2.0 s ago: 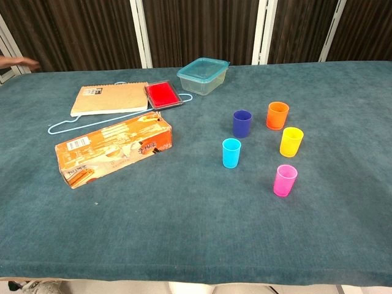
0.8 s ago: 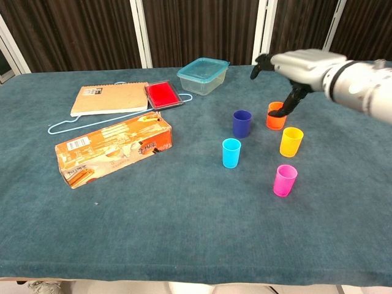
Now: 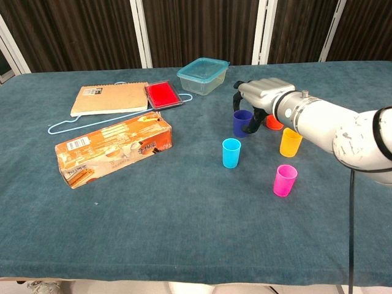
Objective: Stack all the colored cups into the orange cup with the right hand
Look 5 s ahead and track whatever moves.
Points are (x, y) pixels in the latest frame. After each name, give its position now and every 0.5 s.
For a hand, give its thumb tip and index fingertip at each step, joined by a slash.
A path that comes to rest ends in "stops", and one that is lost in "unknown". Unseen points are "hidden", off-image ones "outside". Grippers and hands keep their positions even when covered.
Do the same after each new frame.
dark blue cup: (243, 124) (276, 86) (281, 104) (277, 115) (277, 115) (277, 115) (277, 115) (277, 115) (277, 115) hidden hidden
yellow cup: (291, 142) (291, 142) (291, 142) (291, 142) (291, 142) (290, 129) (287, 102) (284, 100) (277, 114) hidden (277, 114)
right robot hand: (243, 129)/(236, 111) (276, 92)/(271, 72) (284, 107)/(275, 88) (281, 111)/(260, 69) (306, 143)/(282, 114) (299, 134)/(289, 115) (294, 107)/(289, 88) (291, 101)/(284, 77) (271, 126)/(253, 89) (246, 151)/(223, 113) (236, 154)/(224, 133)

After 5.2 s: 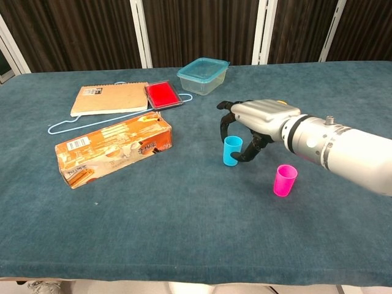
light blue cup: (232, 151) (252, 92) (278, 90) (279, 105) hidden hidden (277, 113) stops
pink cup: (285, 180) (285, 180) (285, 180) (285, 180) (285, 180) (285, 180) (285, 180) (282, 174) (275, 105) (278, 90) (281, 94)
right robot hand: (232, 154)/(224, 142) (251, 96)/(246, 83) (274, 93)/(272, 80) (277, 102)/(270, 73) (270, 140)/(242, 93) (281, 170)/(253, 134) (293, 187)/(271, 167) (288, 181)/(273, 165) (279, 111)/(271, 96) (279, 95)/(275, 79) (282, 99)/(279, 84)

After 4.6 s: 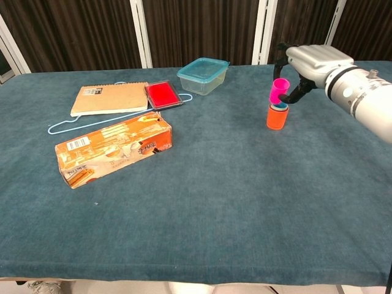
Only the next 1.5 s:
pink cup: (279, 91) (282, 95) (277, 113) (277, 113)
right robot hand: (279, 97)/(276, 80) (283, 100)/(279, 85) (285, 108)/(274, 66) outside

